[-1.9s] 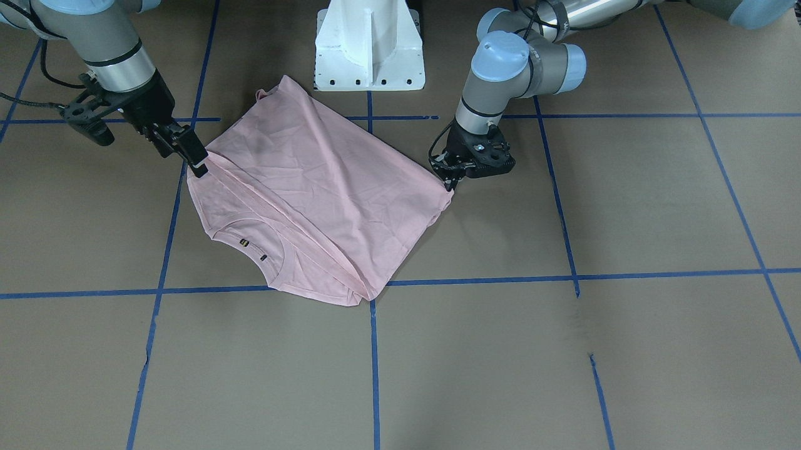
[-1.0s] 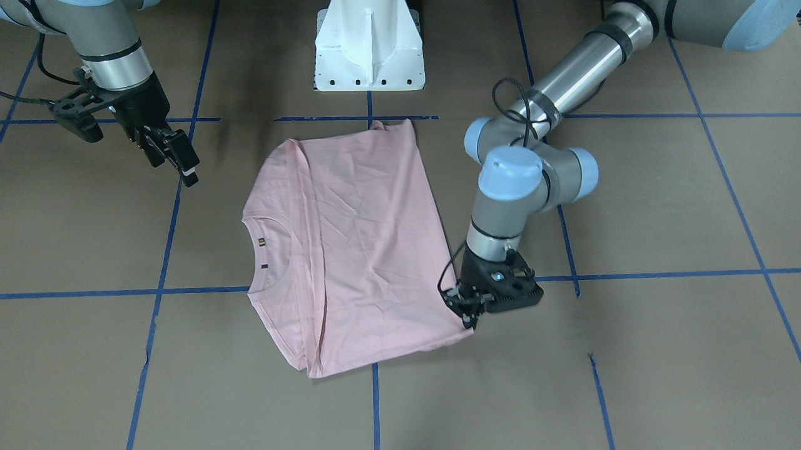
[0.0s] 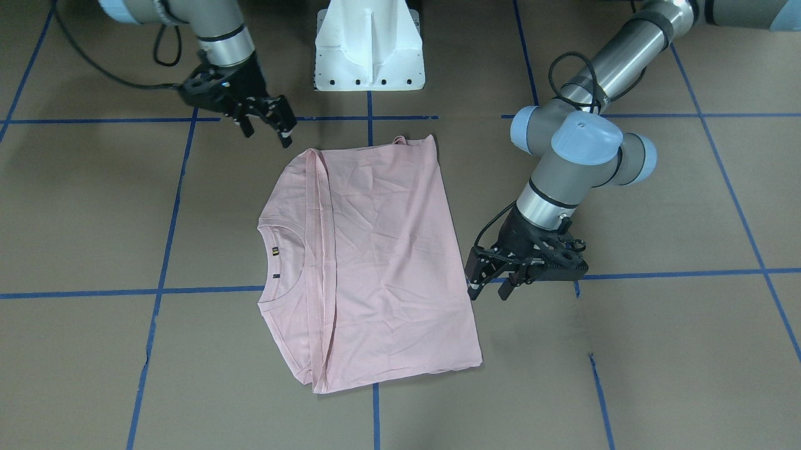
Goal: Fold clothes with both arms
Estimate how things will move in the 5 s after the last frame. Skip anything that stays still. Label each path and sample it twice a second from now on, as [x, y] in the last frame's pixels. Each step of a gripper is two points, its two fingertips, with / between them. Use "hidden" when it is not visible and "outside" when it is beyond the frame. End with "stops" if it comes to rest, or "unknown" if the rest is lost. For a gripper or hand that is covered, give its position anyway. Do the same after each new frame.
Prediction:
robot's left gripper: [500, 298]/[472, 297] [503, 292]/[476, 291] [503, 291]/[476, 291] [503, 291]/[475, 291] [502, 291]/[475, 291] [503, 291]/[476, 291] [504, 291]/[477, 291] [509, 286]/[482, 286] [505, 278]/[479, 279] [480, 216]/[456, 218] [447, 155]/[428, 160]
robot's right gripper: [290, 145]/[255, 136] [324, 140]/[295, 130] [316, 162]/[290, 150] [312, 166]/[289, 152] [313, 163]/[294, 151] [315, 160]/[295, 149] [314, 159]/[298, 149] [308, 153]/[308, 153] [310, 148]/[310, 148] stops

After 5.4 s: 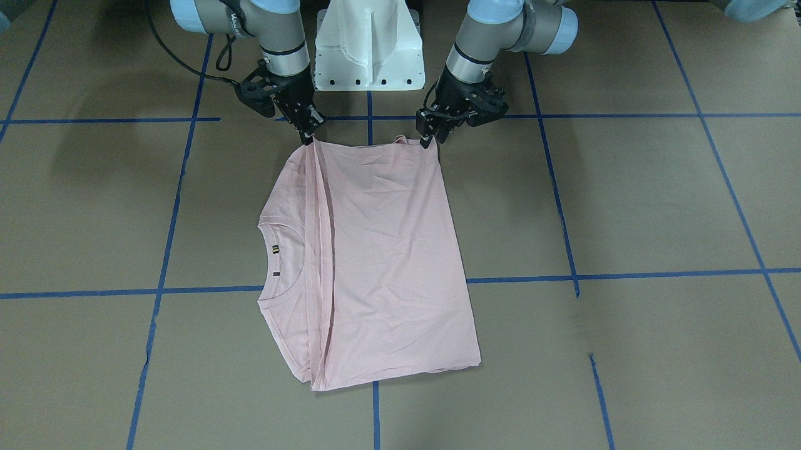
pink t-shirt: [369, 265] [369, 265] [367, 252] [363, 232] [359, 212] [360, 228] [362, 248] [361, 265] stops
robot's left gripper: [439, 141]/[423, 146] [440, 137]/[426, 142] [430, 139]/[430, 139] [425, 104]/[424, 104] [431, 101]/[430, 101] [440, 182]/[440, 182] [450, 252]/[449, 252] [468, 310]/[466, 311] [515, 315]/[474, 319] [628, 303]/[580, 296] outside/[782, 254]
robot's right gripper: [308, 144]/[308, 144] [308, 145]/[308, 145] [308, 145]/[308, 145] [297, 114]/[297, 114] [290, 122]/[290, 122] [298, 213]/[298, 213] [306, 274]/[305, 274] [295, 319]/[293, 317] [272, 370]/[236, 349] [113, 384]/[66, 367] outside

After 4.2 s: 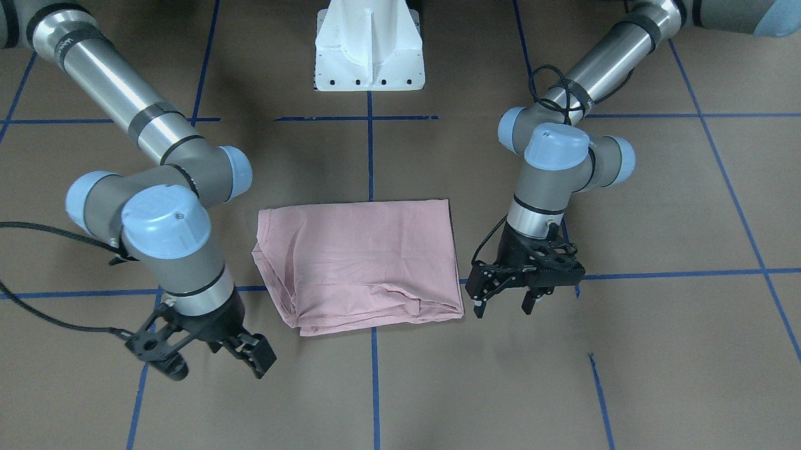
robot's left gripper: [543, 311]/[498, 311] [717, 293]/[665, 280] outside outside outside/[800, 169] outside/[791, 155] outside stops
robot's right gripper: [230, 379]/[188, 356] outside outside outside outside outside outside outside stops

